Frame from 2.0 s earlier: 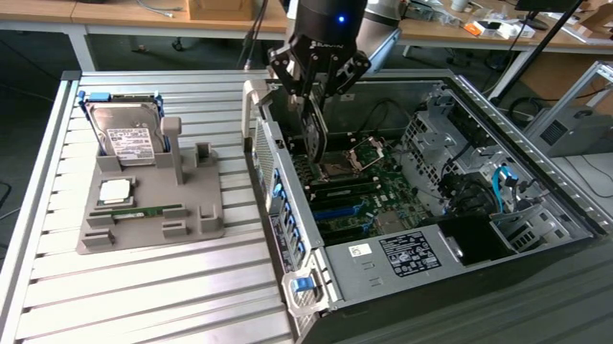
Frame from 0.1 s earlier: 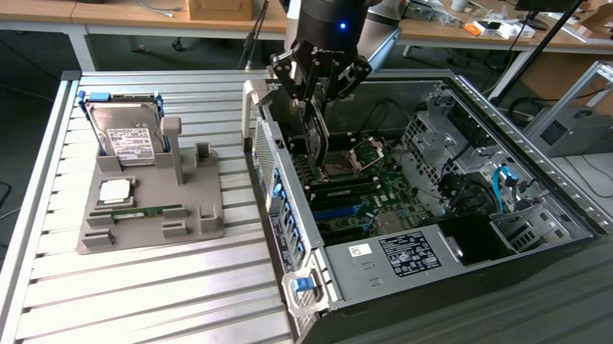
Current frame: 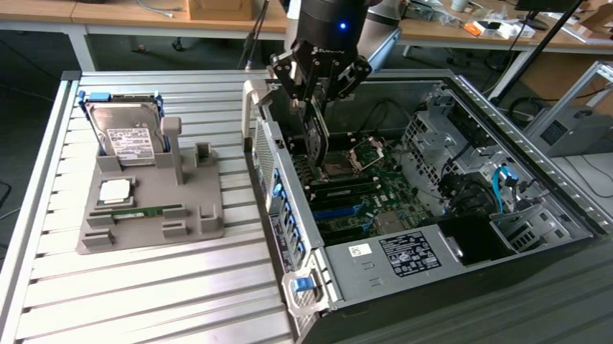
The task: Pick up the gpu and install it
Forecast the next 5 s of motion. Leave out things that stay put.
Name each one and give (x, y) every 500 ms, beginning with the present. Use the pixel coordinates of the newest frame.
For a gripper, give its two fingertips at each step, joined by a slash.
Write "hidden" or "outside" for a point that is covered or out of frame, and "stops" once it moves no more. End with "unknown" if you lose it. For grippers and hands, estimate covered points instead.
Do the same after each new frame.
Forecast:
graphics card: (313, 131) (314, 132) (314, 133) (315, 135) (316, 136) (317, 137) (318, 137) (320, 138) (322, 139) stops
gripper: (316, 117)/(305, 117) (316, 118)/(305, 118) (316, 119)/(306, 119) (317, 120)/(306, 120) (317, 121)/(306, 121) (318, 122)/(307, 122) (319, 123)/(309, 123) (321, 123)/(311, 124) (323, 124)/(313, 124) stops

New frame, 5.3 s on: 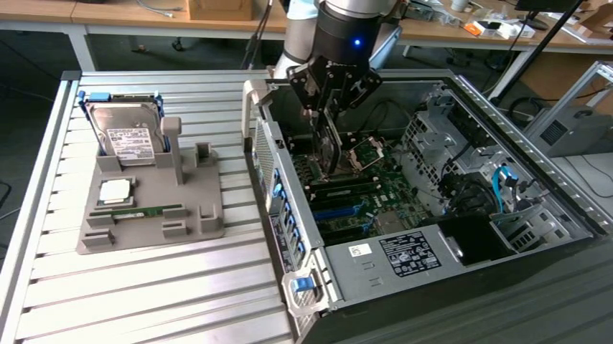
gripper: (328, 126)/(317, 126) (329, 126)/(319, 127) (330, 127)/(320, 127) (332, 128)/(321, 128) (333, 128)/(323, 129) (334, 129)/(324, 129) (335, 129)/(325, 130) stops

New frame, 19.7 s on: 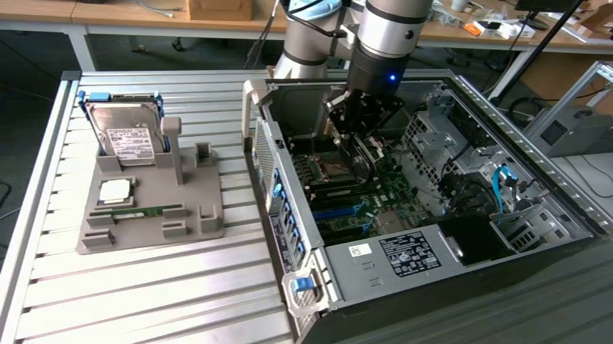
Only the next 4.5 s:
graphics card: (354, 154) (354, 153) (353, 153) (353, 152) (353, 152) (353, 151) (353, 150) (359, 148) (367, 146) (370, 145)
gripper: (355, 145)/(346, 146) (355, 144)/(346, 146) (355, 144)/(347, 146) (355, 144)/(347, 146) (355, 144)/(347, 146) (355, 144)/(347, 146) (355, 143)/(348, 146) (361, 143)/(354, 146) (372, 142)/(366, 146) (375, 142)/(369, 146)

